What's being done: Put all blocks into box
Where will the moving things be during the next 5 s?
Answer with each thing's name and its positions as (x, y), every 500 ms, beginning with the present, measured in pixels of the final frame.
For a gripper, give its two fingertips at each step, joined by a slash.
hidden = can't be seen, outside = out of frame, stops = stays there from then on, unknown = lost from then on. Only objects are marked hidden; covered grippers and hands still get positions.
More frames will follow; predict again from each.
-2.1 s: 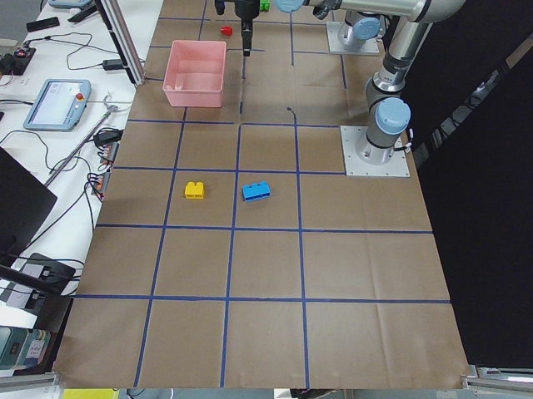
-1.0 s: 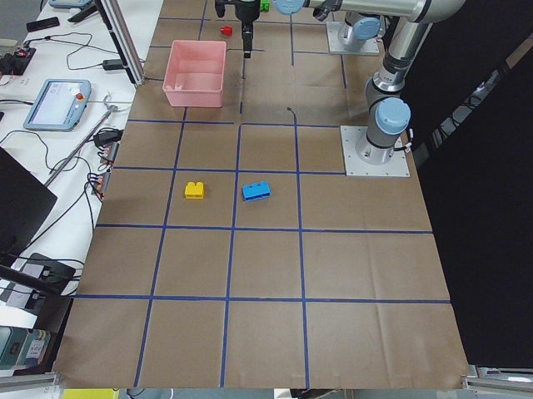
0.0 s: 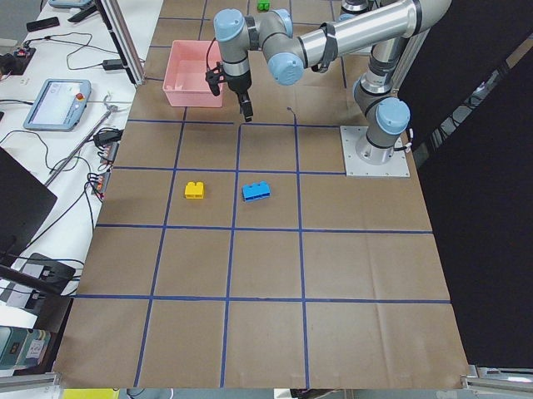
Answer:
blue block: (256, 191) (256, 191) (256, 191) (256, 191) (256, 191) (255, 191) (253, 192) (244, 177) (221, 137) (200, 98) (198, 93)
robot's left gripper: (249, 120)/(242, 103) (239, 153)/(233, 135) (234, 177)/(229, 159) (237, 183)/(233, 165) (256, 200)/(251, 182) (260, 204)/(256, 186) (258, 199)/(256, 191) (248, 185)/(247, 182) (226, 150)/(226, 147) (195, 89)/(196, 86) (193, 69)/(195, 66)
robot's right gripper: outside outside outside outside (265, 8)/(265, 0) (266, 9)/(266, 2) (265, 7)/(265, 2) outside outside outside outside

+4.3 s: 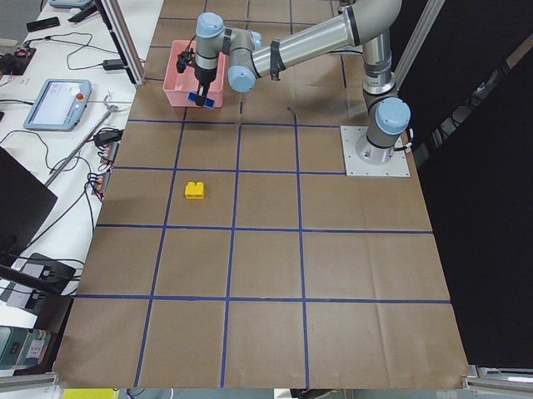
blue block: (201, 100) (199, 95) (197, 90) (195, 85) stops
yellow block: (194, 190) (194, 190) (194, 190) (194, 190) (194, 190) (194, 190) (194, 188) (194, 184) (193, 179) (194, 161) (195, 111)
robot's left gripper: (203, 105)/(204, 102) (191, 69)/(193, 67) (192, 69)/(198, 62) (178, 86)/(186, 72) (181, 138)/(184, 121) (189, 183)/(191, 165) (194, 195)/(195, 177) (197, 200)/(198, 182) (198, 195)/(199, 183) (194, 168)/(196, 156) (195, 109)/(195, 97)
robot's right gripper: outside outside outside (210, 7)/outside (201, 36)/(205, 29) (203, 62)/(206, 54) (200, 54)/(206, 42) (202, 28)/(207, 16) (209, 5)/outside (219, 10)/(221, 1) (223, 26)/(226, 16)

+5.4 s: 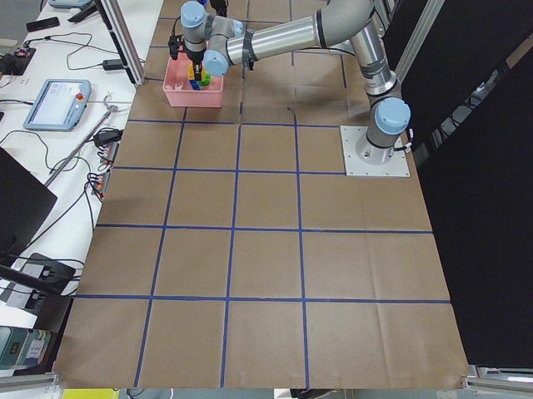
yellow block: (197, 72) (203, 77) (210, 82) stops
red block: hidden hidden hidden hidden hidden hidden (212, 59) (216, 75) stops
robot's left gripper: (199, 80)/(199, 68) (202, 76)/(202, 58) (212, 70)/(214, 54) (232, 60)/(234, 44) (238, 57)/(239, 41) (241, 54)/(242, 39) stops
robot's right gripper: (226, 33)/(228, 24) (229, 36)/(231, 28) (222, 28)/(223, 25) (211, 10)/(212, 6) (204, 9)/(206, 5) (208, 39)/(211, 34) (210, 55)/(216, 45) (209, 51)/(212, 39) (210, 26)/(213, 13) (234, 4)/outside outside

